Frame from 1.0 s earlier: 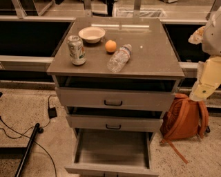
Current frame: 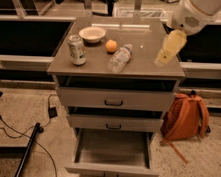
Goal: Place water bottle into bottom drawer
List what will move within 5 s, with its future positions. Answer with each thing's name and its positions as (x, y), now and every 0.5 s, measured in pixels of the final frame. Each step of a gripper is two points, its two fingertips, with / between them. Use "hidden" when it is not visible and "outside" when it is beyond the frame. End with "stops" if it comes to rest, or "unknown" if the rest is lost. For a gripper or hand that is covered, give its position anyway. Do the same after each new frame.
clear plastic water bottle: (120, 59) (120, 59) (120, 59) (120, 59) (120, 59) (120, 59) (127, 62) (138, 66) (145, 77) (139, 91) (138, 109)
robot gripper with yellow fingers: (158, 65)/(168, 25) (137, 46)/(156, 21) (119, 40)/(148, 26) (108, 44)/(142, 34) (105, 53)/(135, 44) (109, 56)/(132, 48) (117, 60)/(133, 53) (128, 65)/(137, 57) (134, 79)/(140, 67) (132, 95)/(134, 81) (133, 113)/(130, 98)

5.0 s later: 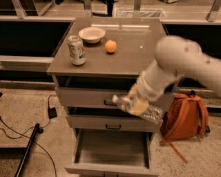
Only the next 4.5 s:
clear plastic water bottle: (138, 109) (141, 118) (143, 122) (137, 130) (132, 139) (131, 140) (130, 144) (130, 148) (131, 153) (131, 152)
robot gripper with yellow fingers: (133, 113)/(130, 98) (136, 123)/(133, 109) (137, 127)/(134, 113) (132, 134)/(129, 121) (129, 142)/(126, 130) (128, 144)/(125, 131) (127, 148)/(125, 136) (127, 152)/(125, 141) (128, 157)/(126, 146) (128, 158)/(126, 144)

